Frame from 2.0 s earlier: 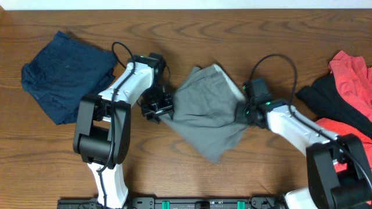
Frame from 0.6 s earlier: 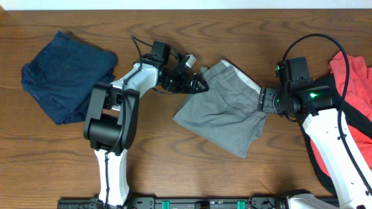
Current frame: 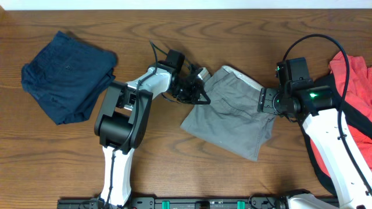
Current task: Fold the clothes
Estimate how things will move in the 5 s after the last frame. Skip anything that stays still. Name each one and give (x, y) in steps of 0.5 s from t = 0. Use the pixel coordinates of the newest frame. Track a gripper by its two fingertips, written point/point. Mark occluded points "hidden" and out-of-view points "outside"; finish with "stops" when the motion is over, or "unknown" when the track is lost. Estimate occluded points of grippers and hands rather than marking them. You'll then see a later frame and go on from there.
grey shorts: (231, 112) (177, 81) (108, 44) (74, 38) (62, 46) (66, 58) (66, 63) (66, 64) (66, 66) (62, 70) (60, 69)
folded navy garment: (67, 77) (67, 77) (67, 77) (67, 77) (68, 78) (71, 80) (72, 83) stops
robot's left gripper: (209, 103)/(209, 103) (163, 67)/(163, 67) (80, 38)/(81, 38) (43, 36)/(43, 35) (43, 52)/(43, 51) (51, 67)/(52, 67) (42, 86)/(47, 66) (8, 71)/(17, 46) (45, 70)/(53, 48) (51, 91)/(57, 69) (81, 50)/(103, 39)
robot's right gripper: (262, 101)/(284, 105) (262, 101)/(284, 105) (262, 104)/(284, 108) (262, 105)/(284, 108) (262, 105)/(284, 109) (262, 105)/(284, 109) (262, 105)/(284, 109) (263, 104)/(285, 108) (263, 106)/(285, 109) (262, 106)/(286, 111) (253, 93)/(283, 98)

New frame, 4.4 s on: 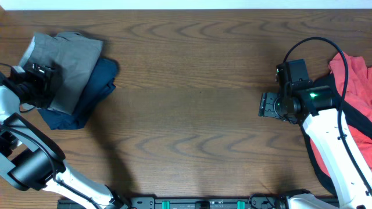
robot's left gripper: (53, 93)/(58, 70) (58, 55)/(76, 39) (131, 95)/(159, 95) (114, 112)/(145, 112) (104, 128)/(137, 131) stops
robot's right gripper: (263, 107)/(286, 110) (256, 97)/(286, 102) (248, 105)/(277, 110) (254, 108)/(287, 111) (280, 118)/(317, 123) (280, 118)/(318, 123) (306, 117)/(344, 127) (288, 113)/(324, 114) (273, 115)/(306, 114) stops

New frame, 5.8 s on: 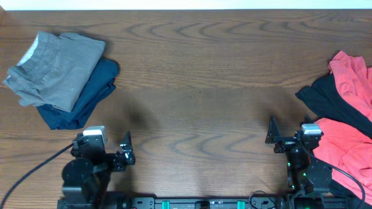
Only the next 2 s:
robot's left gripper: (96, 134)/(129, 133) (99, 115)/(130, 115) (103, 118)/(133, 119) stops

